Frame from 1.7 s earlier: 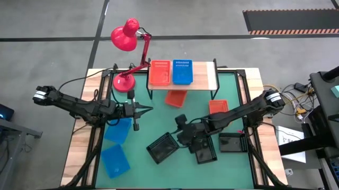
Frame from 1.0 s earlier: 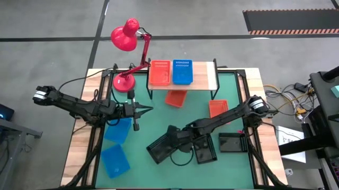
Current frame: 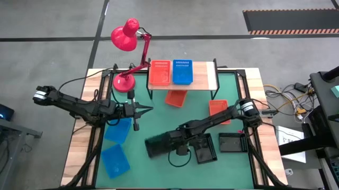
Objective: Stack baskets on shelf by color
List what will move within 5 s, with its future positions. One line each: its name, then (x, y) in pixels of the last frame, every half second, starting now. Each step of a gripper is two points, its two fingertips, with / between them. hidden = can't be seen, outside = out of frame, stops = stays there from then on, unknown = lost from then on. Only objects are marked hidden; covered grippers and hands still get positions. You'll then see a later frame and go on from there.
black plastic basket: (160, 145) (169, 128) (178, 110) (190, 82) (205, 74) stops
robot's left gripper: (153, 108)/(153, 108) (153, 108)/(153, 108) (153, 108)/(153, 108) (153, 108)/(153, 108) (153, 108)/(153, 108) (153, 108)/(153, 108) (153, 108)/(153, 108) (153, 108)/(153, 108) (153, 108)/(153, 108) (153, 109)/(153, 109) (159, 118)/(159, 118)
robot's right gripper: (172, 145)/(172, 145) (170, 141)/(169, 141) (183, 124)/(183, 124) (187, 99)/(187, 99) (204, 85)/(204, 85) (202, 84)/(202, 84) (201, 83)/(201, 83) (200, 83)/(200, 81) (195, 92)/(196, 88) (173, 123)/(172, 122) (188, 120)/(188, 120)

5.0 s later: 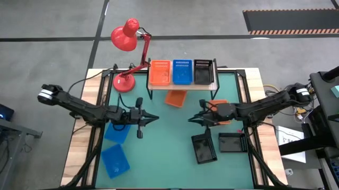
orange plastic basket: (177, 95) (177, 95) (177, 95) (177, 95) (177, 95) (177, 95) (177, 95) (176, 98) (174, 105) (172, 112) (174, 116)
robot's left gripper: (159, 118)/(159, 118) (166, 128)/(166, 128) (171, 126)/(171, 126) (175, 112)/(175, 112) (174, 102)/(174, 106) (174, 100)/(174, 105) (173, 101)/(174, 106) (175, 103)/(176, 107) (177, 109)/(177, 109) (175, 124)/(175, 124) (175, 133)/(175, 133)

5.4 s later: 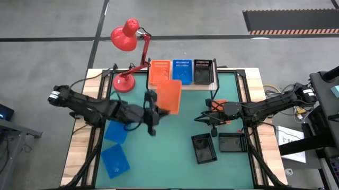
orange plastic basket: (167, 97) (163, 70) (162, 69) (162, 68) (161, 67) (160, 68) (160, 69) stops
robot's left gripper: (170, 110)/(170, 110) (167, 84)/(167, 84) (167, 79)/(167, 79) (165, 76)/(165, 76) (163, 76)/(163, 76) stops

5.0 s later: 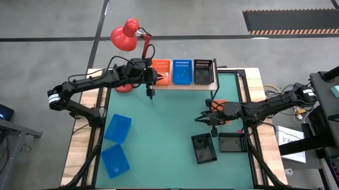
black plastic basket: (204, 148) (204, 148) (204, 148) (204, 148) (204, 148) (204, 148) (204, 148) (204, 148) (204, 148) (201, 149) (198, 144)
robot's left gripper: (163, 76)/(163, 77) (169, 90)/(169, 91) (165, 138)/(165, 139) (156, 133)/(155, 134) (150, 123)/(150, 124) stops
robot's right gripper: (194, 120)/(194, 120) (195, 120)/(195, 120) (194, 121)/(194, 121) (196, 129)/(196, 129) (194, 132)/(194, 132) (197, 148)/(197, 148) (208, 163)/(208, 163) (214, 169)/(213, 164) (206, 166)/(205, 162) (202, 167)/(201, 167) (197, 163)/(197, 163)

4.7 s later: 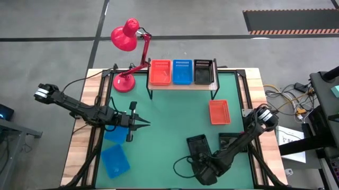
black plastic basket: (199, 150) (197, 139) (198, 116) (204, 98) (205, 89) (206, 80) (207, 71) (205, 71) (204, 71) stops
robot's right gripper: (199, 167)/(199, 167) (197, 156)/(197, 156) (199, 133)/(199, 133) (204, 114)/(204, 114) (212, 101)/(212, 101) (207, 86)/(207, 86) (203, 79)/(203, 79) (199, 79)/(199, 79) (198, 80)/(198, 80) (198, 81)/(198, 79) (205, 81)/(205, 80)

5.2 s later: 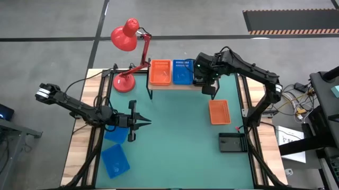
robot's left gripper: (151, 122)/(151, 123) (151, 122)/(151, 123) (153, 123)/(153, 124) (158, 117)/(158, 118) (154, 124)/(154, 125) (142, 129)/(143, 130) (131, 130)/(135, 133) (123, 132)/(126, 135) (125, 131)/(128, 134) (120, 129)/(124, 131) (123, 129)/(126, 131)
robot's right gripper: (204, 80)/(204, 79) (203, 81)/(203, 81) (186, 108)/(186, 108) (182, 122)/(182, 122) (184, 121)/(184, 121) (189, 123)/(189, 123) stops

